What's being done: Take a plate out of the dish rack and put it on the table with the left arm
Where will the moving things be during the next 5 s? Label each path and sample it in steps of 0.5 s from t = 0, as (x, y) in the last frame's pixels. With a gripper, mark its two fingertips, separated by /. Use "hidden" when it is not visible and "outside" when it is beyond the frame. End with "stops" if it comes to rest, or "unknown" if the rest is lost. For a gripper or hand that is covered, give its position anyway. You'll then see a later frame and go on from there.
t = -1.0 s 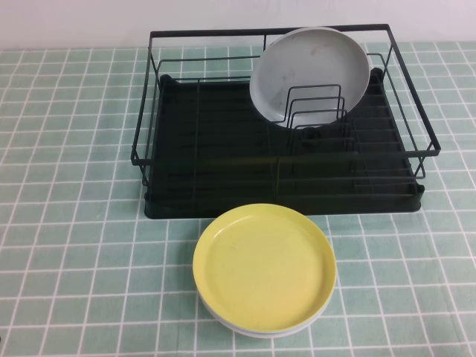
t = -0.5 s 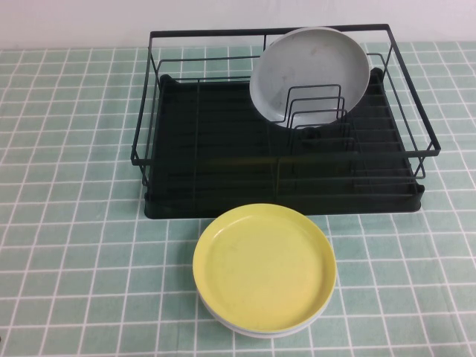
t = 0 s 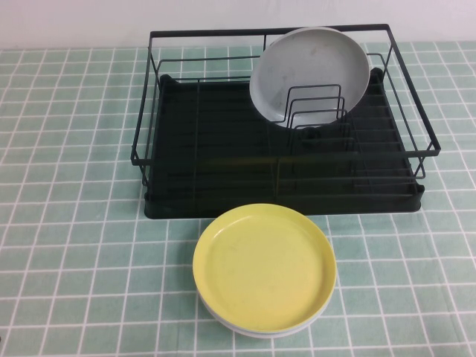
robot's left gripper: outside outside outside (5, 266)/(5, 266) (75, 93)/(75, 93) (185, 33)/(200, 56) (241, 25)/(264, 55) (258, 37)/(280, 66) (264, 40)/(287, 66) (263, 55)/(282, 72) (273, 58)/(275, 59)

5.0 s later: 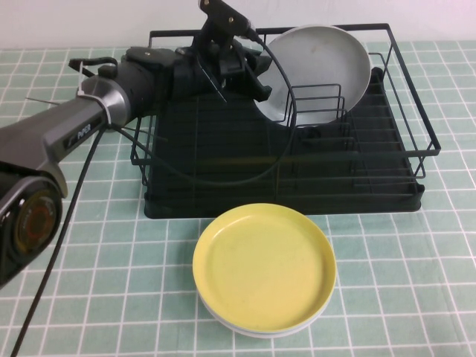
grey plate: (312, 76) (292, 0) (237, 49) (258, 199) (257, 255) (264, 266) stops
robot's left gripper: (273, 58)/(275, 59) outside (171, 45)/(174, 46) (187, 196)/(189, 197) (200, 239)/(203, 240) (198, 226)/(219, 232) (161, 193)/(162, 193) (102, 207)/(102, 207) (85, 230)/(85, 231) (72, 239)/(73, 239) (3, 317)/(3, 318)

